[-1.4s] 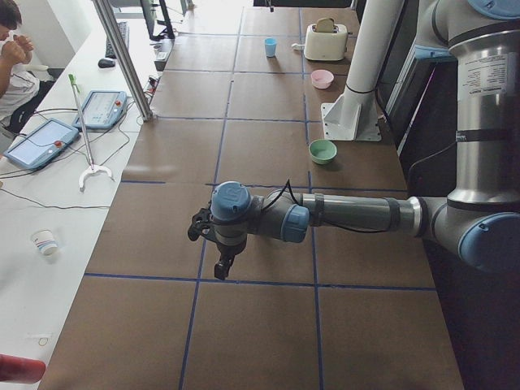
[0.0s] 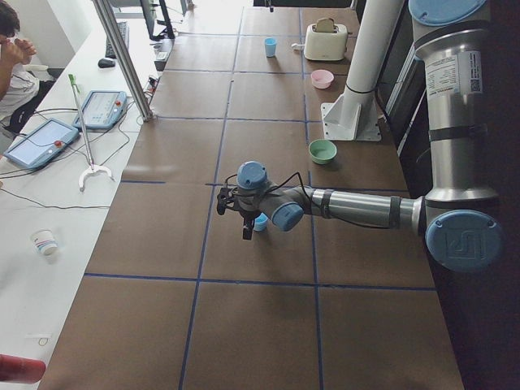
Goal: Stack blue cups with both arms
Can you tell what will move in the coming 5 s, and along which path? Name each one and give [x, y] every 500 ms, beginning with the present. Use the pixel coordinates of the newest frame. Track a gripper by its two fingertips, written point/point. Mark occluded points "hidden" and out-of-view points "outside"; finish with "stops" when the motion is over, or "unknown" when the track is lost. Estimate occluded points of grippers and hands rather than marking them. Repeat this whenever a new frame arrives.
light blue cup: [260, 219] [260, 219] [260, 219] [258, 209] [247, 164] [247, 145] [248, 130] [250, 115] stops
left gripper: [246, 240]/[248, 234] [254, 240]/[255, 233] [255, 234]/[256, 227] [253, 219]/[254, 212] [244, 172]/[244, 166] [245, 152]/[246, 146] [248, 137]/[249, 132] [252, 123]/[252, 117] [244, 159]/[245, 154] [234, 211]/[235, 205] [234, 260]/[236, 254]

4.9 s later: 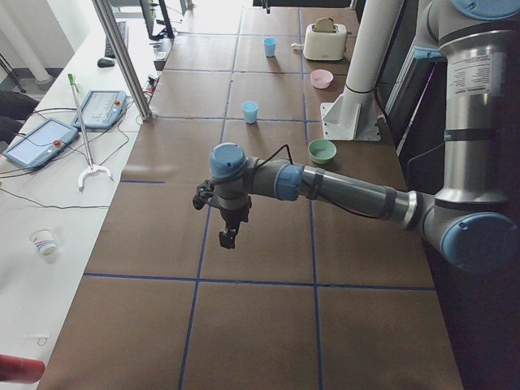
light blue cup: [271, 47] [271, 47] [271, 47] [271, 47] [271, 47] [268, 48] [264, 51] [260, 66] [255, 81] [251, 95] [252, 97]
left gripper: [226, 248]/[228, 242] [256, 290]/[258, 284] [259, 294]/[260, 288] [258, 293]/[260, 287] [258, 293]/[259, 286] [257, 292]/[259, 286] [256, 292]/[258, 285] [254, 290]/[256, 284] [252, 289]/[254, 283] stops
right gripper: [268, 14]/[268, 11] [264, 20]/[264, 16] [265, 27]/[265, 24] [268, 35]/[268, 32] [270, 43]/[270, 39] [268, 44]/[268, 41] [265, 47]/[265, 45] [260, 62]/[260, 60] [256, 78]/[256, 75] [252, 91]/[252, 88] [253, 93]/[253, 90]

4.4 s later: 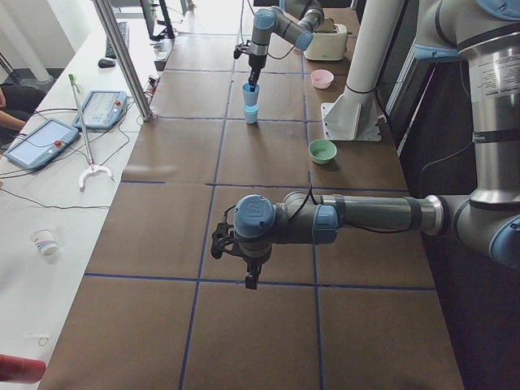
light blue cup: [251, 94] [252, 96] [253, 98] [253, 101] [251, 108] stops
right gripper: [252, 91]/[252, 88] [253, 93]/[253, 90] [254, 95]/[254, 92] [255, 97]/[254, 94] [254, 98]/[254, 94] [252, 97]/[251, 93] [247, 83]/[246, 79] [240, 53]/[240, 50] [255, 26]/[255, 23] [266, 10]/[266, 7] [270, 9]/[270, 7]

